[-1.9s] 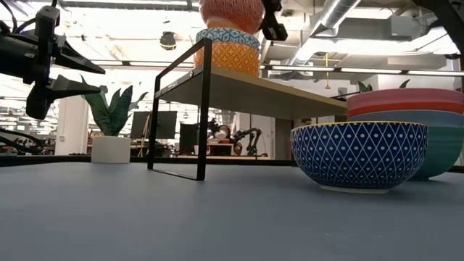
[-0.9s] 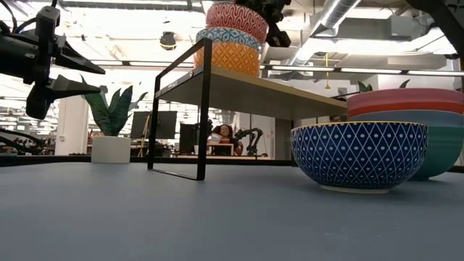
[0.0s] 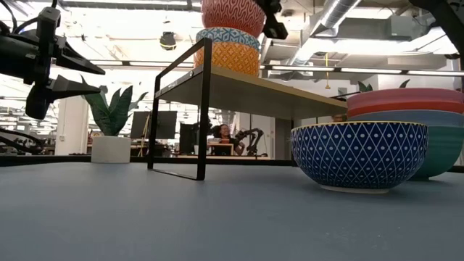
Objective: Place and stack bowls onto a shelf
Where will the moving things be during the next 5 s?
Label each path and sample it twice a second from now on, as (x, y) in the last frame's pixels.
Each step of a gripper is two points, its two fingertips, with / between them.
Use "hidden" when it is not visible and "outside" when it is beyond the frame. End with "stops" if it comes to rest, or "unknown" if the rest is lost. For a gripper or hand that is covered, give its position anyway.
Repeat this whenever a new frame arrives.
red wave-patterned bowl: (233, 16) (230, 29) (230, 31) (232, 26) (234, 21) (235, 20) (233, 23) (233, 25) (233, 28) (233, 31) (233, 34)
robot's right gripper: (242, 40)/(243, 42) (242, 45)/(243, 46) (238, 57)/(239, 59) (241, 43)/(242, 44) (243, 46)/(244, 47) (243, 50)/(244, 52) (242, 49)/(243, 52) (241, 48)/(243, 52) (234, 45)/(239, 54) (232, 42)/(237, 53) (231, 40)/(237, 54)

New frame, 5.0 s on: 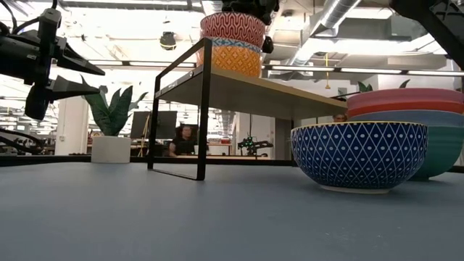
pink bowl: (406, 118) (406, 118) (406, 118) (406, 118) (406, 118) (406, 118) (406, 118) (406, 118) (405, 118) (403, 118) (383, 119)
plain red bowl: (406, 129) (406, 129) (406, 129) (406, 129) (406, 129) (406, 129) (406, 129) (406, 129) (405, 129) (403, 129) (384, 129)
plain grey-blue bowl: (406, 139) (406, 139) (406, 139) (406, 139) (406, 139) (406, 139) (406, 139) (406, 139) (406, 139) (403, 138) (386, 138)
teal bowl: (406, 152) (406, 152) (406, 152) (406, 152) (406, 152) (406, 152) (406, 152) (406, 152) (406, 152) (404, 152) (388, 151)
robot's right gripper: (231, 40)/(237, 54) (231, 39)/(237, 54) (228, 34)/(234, 50) (232, 51)/(239, 61) (235, 34)/(240, 45) (254, 40)/(257, 46) (254, 42)/(256, 47) (281, 7)/(283, 16) (332, 57)/(332, 72) (341, 121)/(339, 128) (351, 149)/(349, 152)

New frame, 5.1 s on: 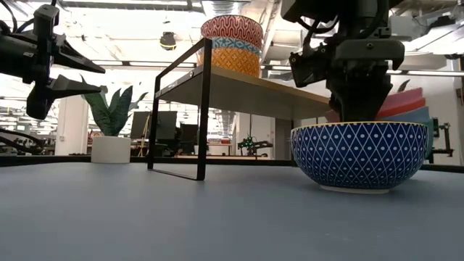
navy diamond-patterned bowl: (359, 155) (369, 143) (346, 60) (290, 4) (257, 7) (242, 17) (236, 26) stops
pink bowl: (376, 120) (383, 120) (390, 119) stops
plain red bowl: (378, 130) (384, 131) (390, 130) stops
plain grey-blue bowl: (380, 138) (385, 140) (390, 139) stops
teal bowl: (383, 151) (386, 152) (391, 151) stops
robot's right gripper: (351, 149)/(349, 152) (356, 151)/(356, 151) (341, 71)/(341, 72) (289, 1)/(290, 2) (245, 22)/(246, 22) (239, 34)/(239, 35) (238, 30)/(239, 35) (239, 21)/(240, 26) (292, 36)/(295, 40) (366, 85)/(373, 90) (383, 99)/(387, 102)

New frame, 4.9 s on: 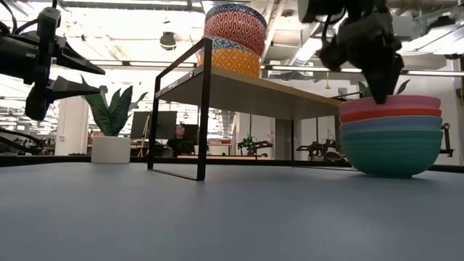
pink bowl: (390, 120) (390, 120) (391, 120) (395, 113) (378, 74) (314, 59) (302, 82) stops
robot's right gripper: (383, 104)/(388, 106) (384, 88)/(384, 88) (382, 101)/(384, 104) (390, 104)/(390, 105) (378, 39)/(378, 40) (316, 52)/(316, 52) (319, 75)/(318, 75) (323, 74)/(317, 77) (310, 34)/(313, 42) (383, 55)/(387, 63) (388, 109)/(388, 113)

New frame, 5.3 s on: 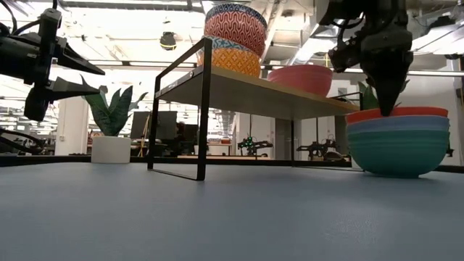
plain red bowl: (397, 131) (394, 130) (413, 75) (318, 0) (301, 42) (301, 59) (302, 69) stops
robot's right gripper: (385, 115)/(386, 117) (390, 113)/(390, 114) (410, 44)/(410, 45) outside (309, 29)/(309, 29) (317, 48)/(316, 48) (314, 47)/(310, 50) (345, 15)/(345, 27) (388, 97)/(386, 104) (399, 135)/(397, 138) (399, 128)/(399, 129)

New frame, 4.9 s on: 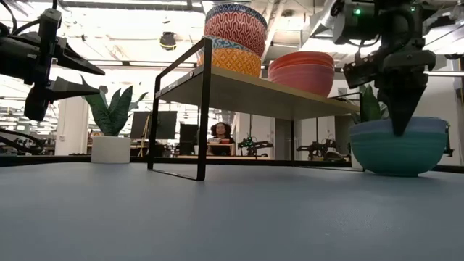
plain grey-blue bowl: (398, 141) (406, 126) (410, 121) (410, 123) (411, 123) (412, 125) (411, 127) (411, 128) (413, 99) (363, 22) (309, 28)
teal bowl: (398, 154) (407, 141) (410, 138) (410, 141) (412, 141) (412, 142) (411, 143) (411, 147) (411, 152) stops
robot's right gripper: (398, 133)/(398, 134) (403, 91)/(403, 91) (407, 105)/(407, 106) (414, 105)/(413, 106) (412, 105)/(412, 106) (408, 103)/(407, 105) (408, 100)/(406, 108) (407, 104)/(407, 105) (413, 81)/(413, 82) outside (312, 6)/(312, 6)

